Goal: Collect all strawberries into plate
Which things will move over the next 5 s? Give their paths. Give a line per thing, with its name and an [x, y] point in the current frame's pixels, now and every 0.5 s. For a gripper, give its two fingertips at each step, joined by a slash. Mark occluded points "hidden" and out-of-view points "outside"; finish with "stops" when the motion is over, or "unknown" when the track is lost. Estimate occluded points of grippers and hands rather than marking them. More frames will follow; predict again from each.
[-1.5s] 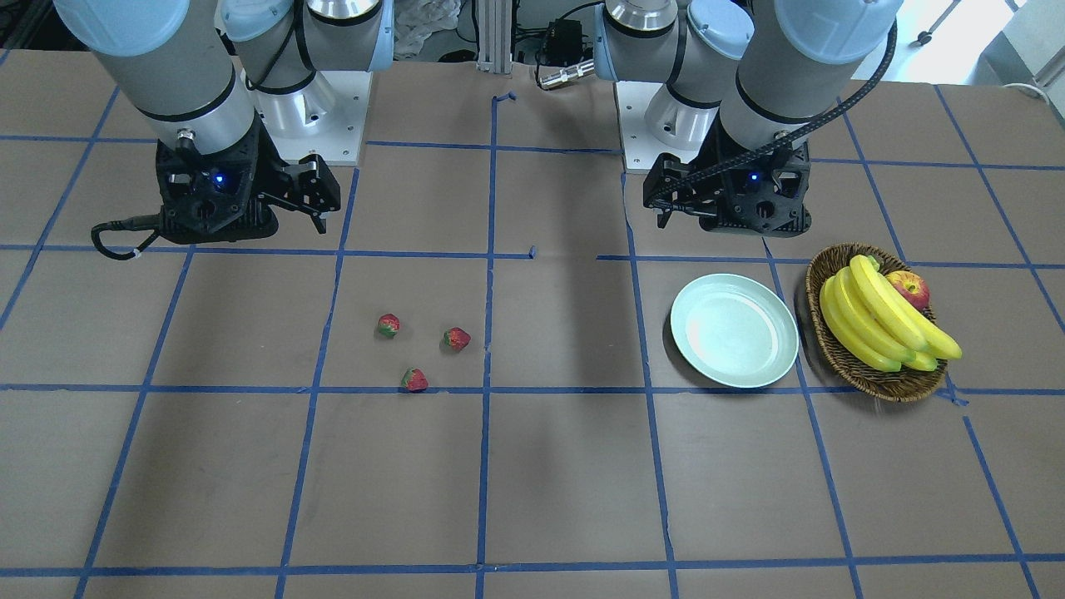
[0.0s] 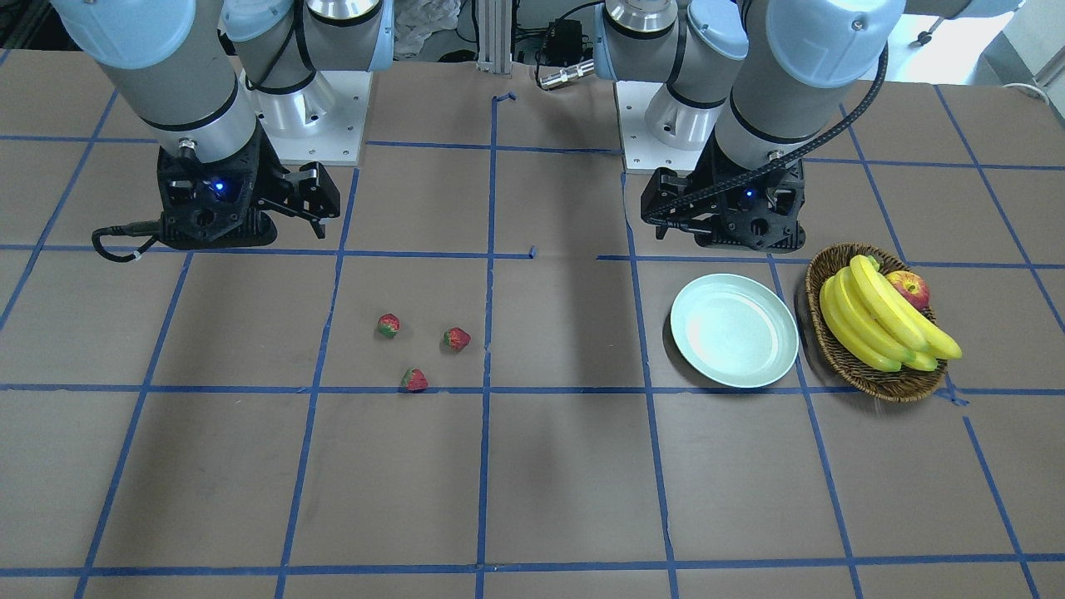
robot's right gripper: [320, 234]/[239, 239] [330, 242]/[251, 247] [343, 260]/[265, 265] [383, 305]/[310, 313] [416, 342]/[350, 350] [433, 354]/[376, 363] [434, 363]/[382, 372] [433, 367]/[387, 375] [429, 369]/[393, 376] [421, 373]/[402, 377] [420, 376]/[401, 380]

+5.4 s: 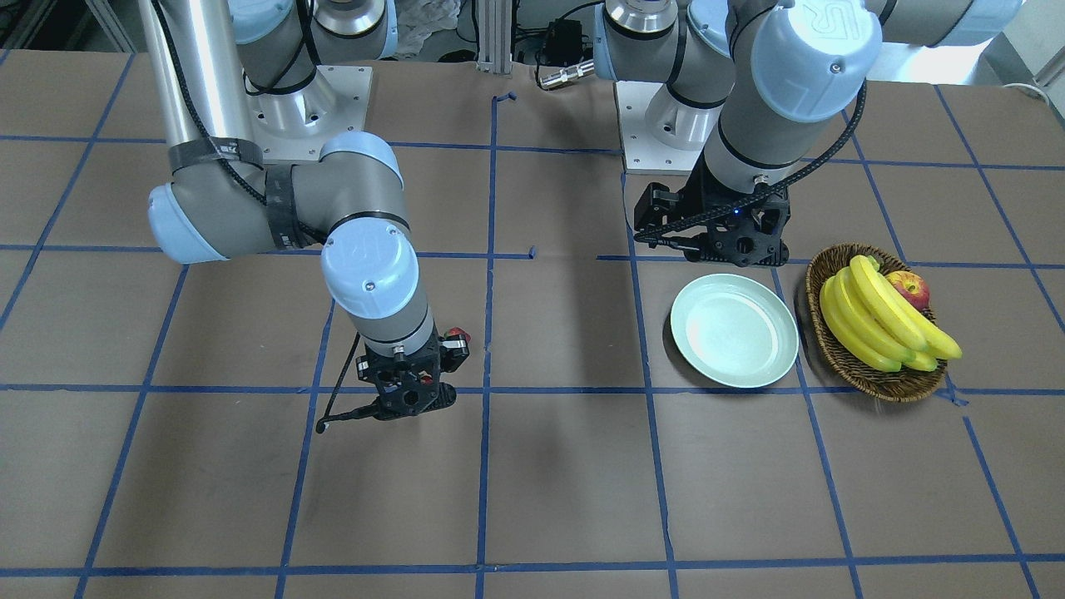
robot's right gripper: [434, 380]/[414, 384] [490, 361]/[471, 366] [515, 349]/[498, 354] [523, 344]/[506, 349] [535, 334]/[504, 345] [531, 324]/[474, 343] [460, 307]/[397, 323] [406, 306]/[340, 309] [394, 316]/[331, 309] [414, 321]/[358, 311] [414, 323]/[363, 314]

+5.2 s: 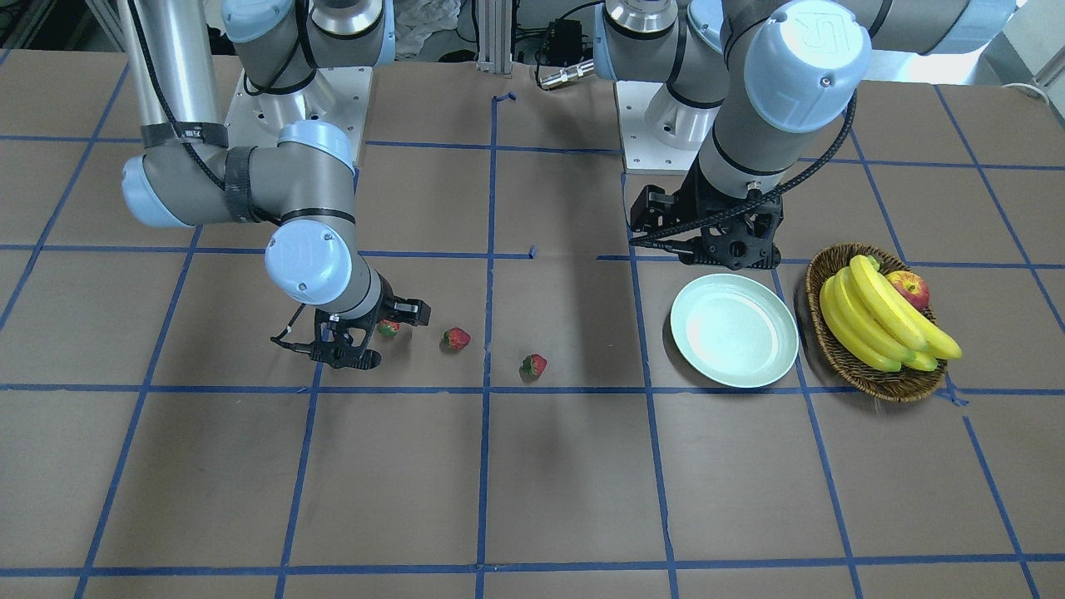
red strawberry: [388, 324] [389, 324] [399, 326] [415, 329] [424, 331] hidden hidden hidden hidden [526, 319] [526, 319]
robot's right gripper: [415, 321]/[364, 312] [414, 319]/[367, 311] [400, 320]/[383, 318] [401, 332]/[382, 331] [469, 311]/[450, 312] [520, 299]/[502, 302] [531, 297]/[514, 300] [539, 303]/[516, 307] [550, 301]/[501, 311] [511, 309]/[452, 325] [478, 316]/[422, 337]

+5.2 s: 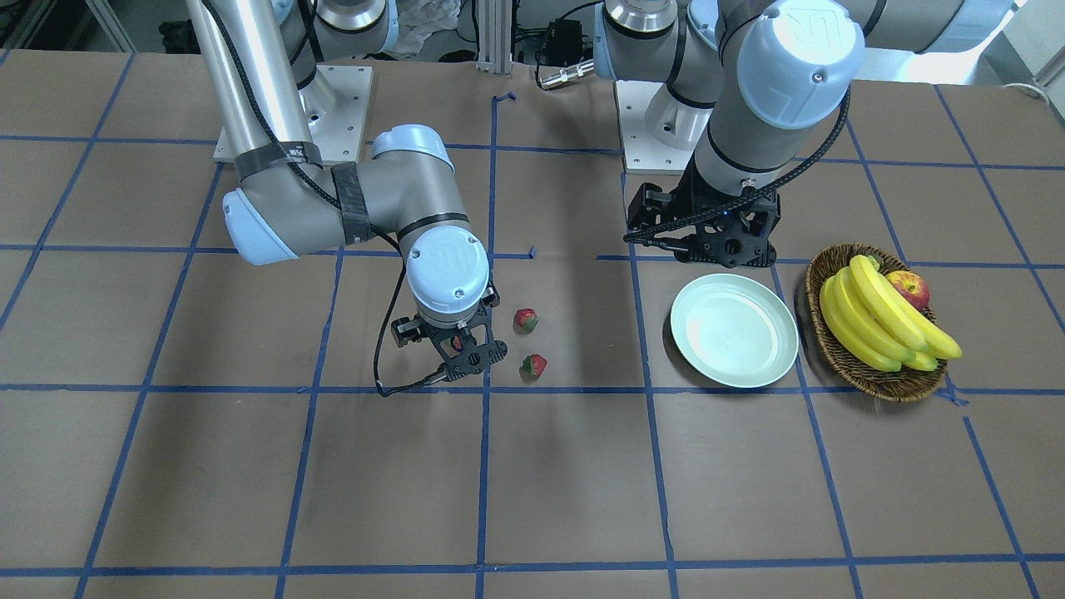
red strawberry: [456, 338] hidden hidden hidden [462, 341] [496, 332] [529, 322] [560, 313] [574, 316] stops
robot's left gripper: [720, 246]/[648, 241] [718, 246]/[647, 240] [717, 245]/[646, 239] [718, 247]/[646, 241] [717, 248]/[646, 243] [732, 249]/[660, 245] [775, 260]/[704, 257] stops
robot's right gripper: [473, 313]/[419, 335] [474, 320]/[423, 341] [464, 325]/[435, 337] [458, 330]/[441, 337] [464, 335]/[446, 342] [495, 330]/[476, 337] [531, 311]/[514, 318] [558, 303]/[542, 310] [571, 306]/[555, 313] [577, 304]/[560, 311] [592, 295]/[549, 314]

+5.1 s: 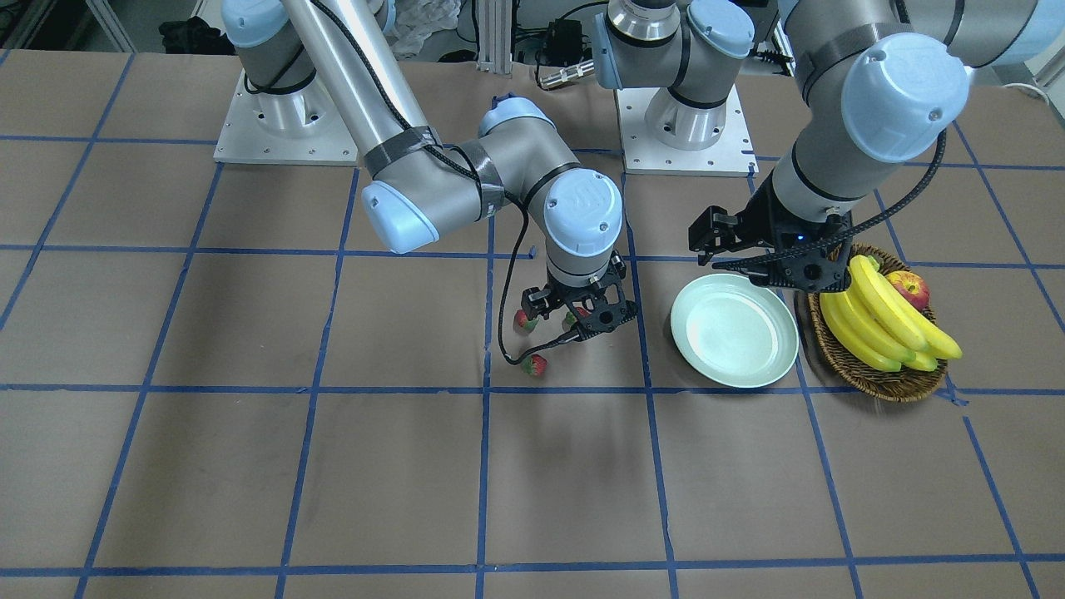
robot's left gripper: [772, 265]/[702, 260] [771, 270]/[701, 266] [734, 294]/[666, 285] [666, 315]/[603, 298] [648, 320]/[588, 300] [638, 316]/[583, 292] [633, 315]/[582, 289] [623, 323]/[575, 297] [610, 319]/[569, 296] [598, 318]/[566, 299] [592, 316]/[570, 303]
robot's right gripper: [595, 291]/[546, 313] [555, 274]/[496, 295] [429, 257]/[357, 274] [348, 259]/[268, 271] [338, 264]/[259, 276] [340, 265]/[262, 275] [343, 264]/[265, 274] stops

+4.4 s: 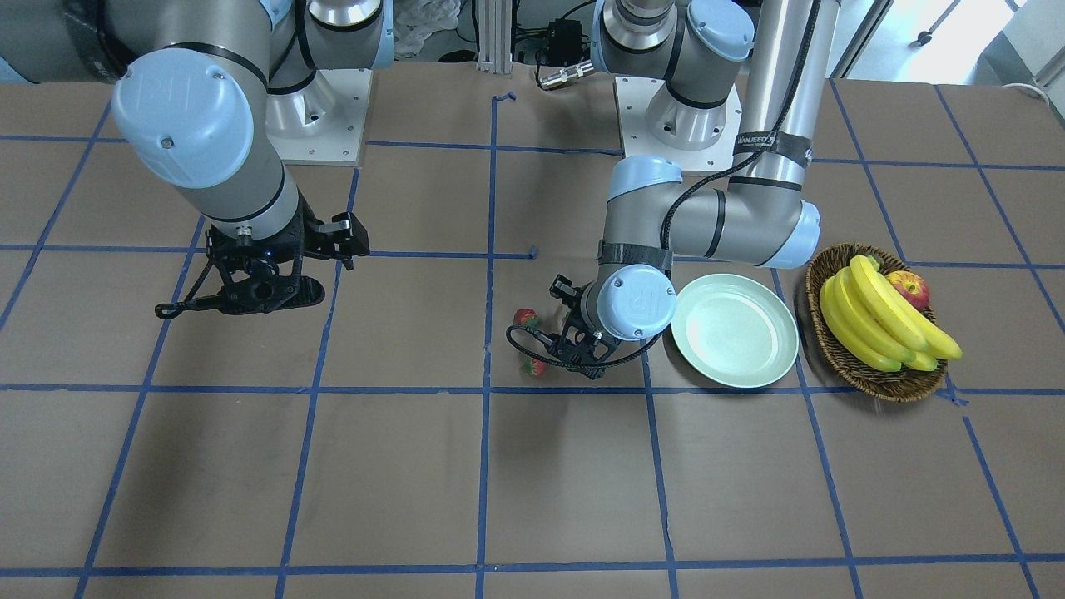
robot's left gripper: [601, 319]/[566, 298] [595, 317]/[568, 301] [591, 315]/[576, 306] [616, 312]/[600, 302] [710, 320]/[693, 311] [773, 309]/[758, 300] [789, 317]/[749, 293] [771, 332]/[714, 310] [689, 345]/[628, 333] [606, 358]/[547, 355] [566, 362]/[511, 358]

